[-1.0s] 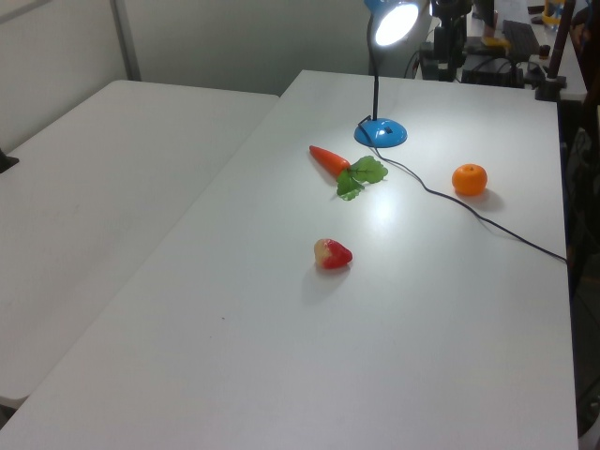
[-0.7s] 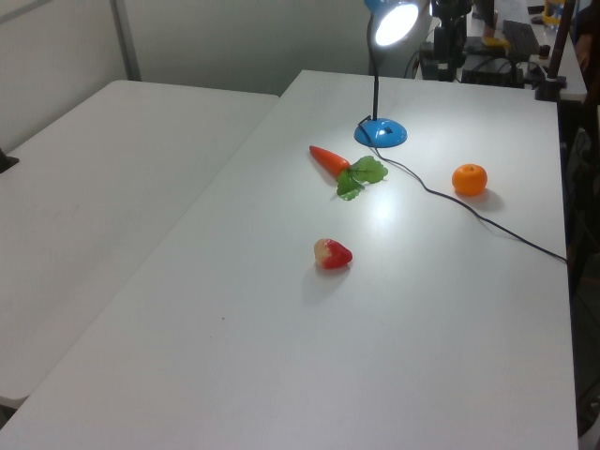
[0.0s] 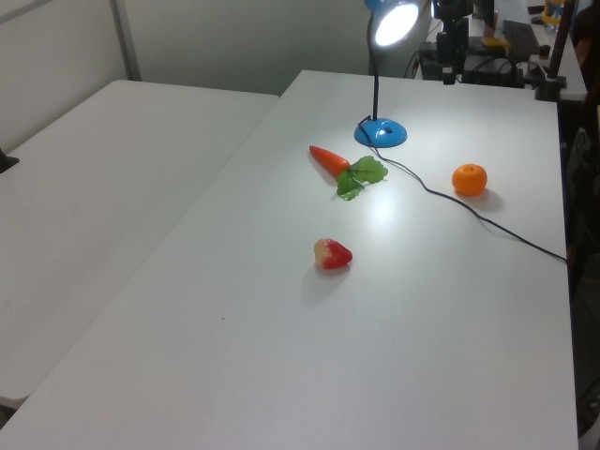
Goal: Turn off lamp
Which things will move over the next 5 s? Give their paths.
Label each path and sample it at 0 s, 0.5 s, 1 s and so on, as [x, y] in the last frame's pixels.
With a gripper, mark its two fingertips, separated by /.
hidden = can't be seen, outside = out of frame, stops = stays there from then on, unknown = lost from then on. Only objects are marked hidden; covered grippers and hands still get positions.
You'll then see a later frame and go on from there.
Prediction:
robot gripper: [448, 83]/[452, 76] [453, 82]/[453, 80] [448, 82]/[449, 80] [434, 88]/[435, 85] [423, 84]/[424, 82] [418, 83]/[419, 81] [409, 95]/[410, 93] [398, 112]/[399, 110] [392, 122]/[394, 121] [390, 127]/[391, 125] [388, 129]/[390, 127]

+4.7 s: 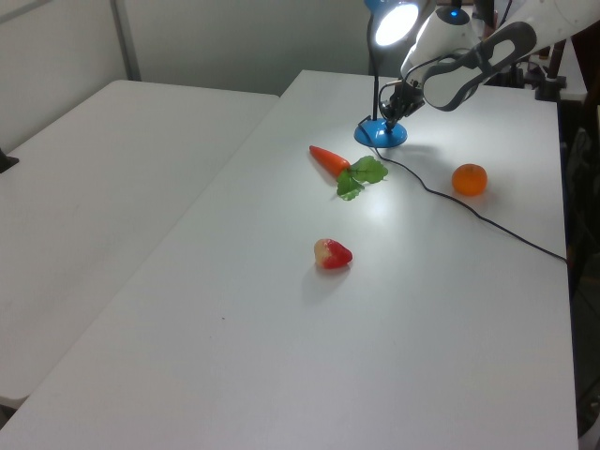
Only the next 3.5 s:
robot gripper: [388, 128]/[390, 127] [388, 130]/[390, 128] [388, 132]/[390, 130] [388, 132]/[390, 130] [395, 127]/[397, 125] [406, 121]/[411, 117] [422, 107]/[432, 99] [428, 93]/[445, 80]

